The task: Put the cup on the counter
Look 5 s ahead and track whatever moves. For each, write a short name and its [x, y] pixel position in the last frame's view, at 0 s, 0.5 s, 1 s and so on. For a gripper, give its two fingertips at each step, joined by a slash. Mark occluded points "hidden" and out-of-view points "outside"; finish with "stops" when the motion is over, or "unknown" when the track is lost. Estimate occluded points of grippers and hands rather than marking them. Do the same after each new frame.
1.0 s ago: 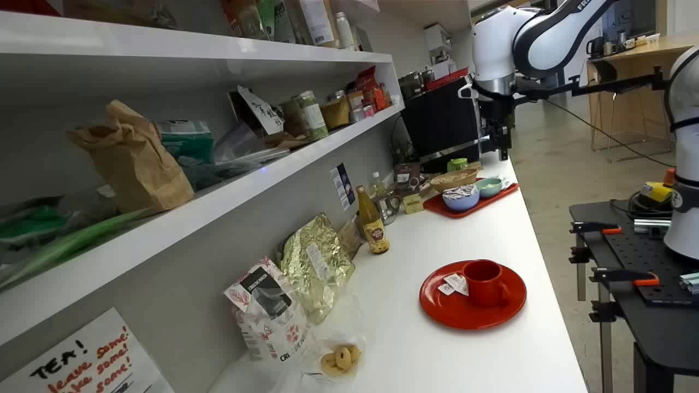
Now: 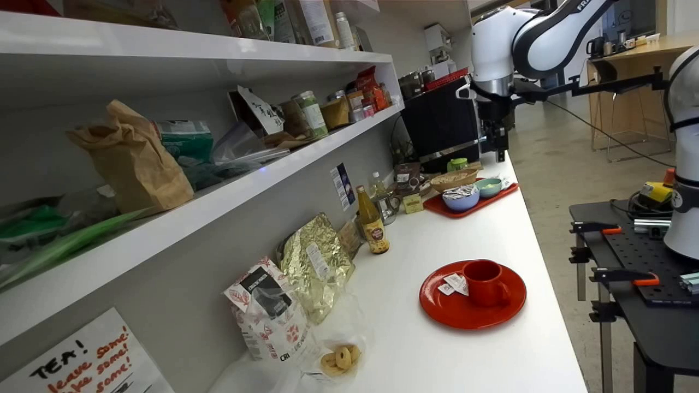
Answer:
gripper: [490, 147]/[499, 161] [471, 166]/[477, 180] [465, 176]/[472, 189] [467, 180]/[475, 193] [471, 185]/[479, 198] [479, 205]/[490, 221] [479, 220]/[487, 238] [475, 232]/[480, 251] [464, 236]/[468, 256] [470, 246]/[474, 267] [477, 260]/[480, 270]

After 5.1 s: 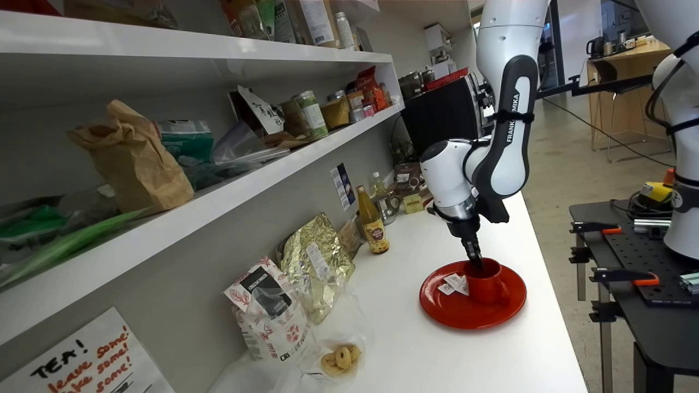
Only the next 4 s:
red mug: [485, 281] [484, 277] [479, 275] [484, 299] [488, 322] [492, 346] [500, 368] [508, 376] [507, 373]
gripper: [478, 261]/[480, 270] [480, 266]/[481, 267] [477, 264]/[477, 265] [465, 265]/[465, 266] [465, 296]/[466, 298] [468, 323]/[470, 326] [475, 350]/[477, 352] [484, 361]/[487, 364] [479, 356]/[489, 364]

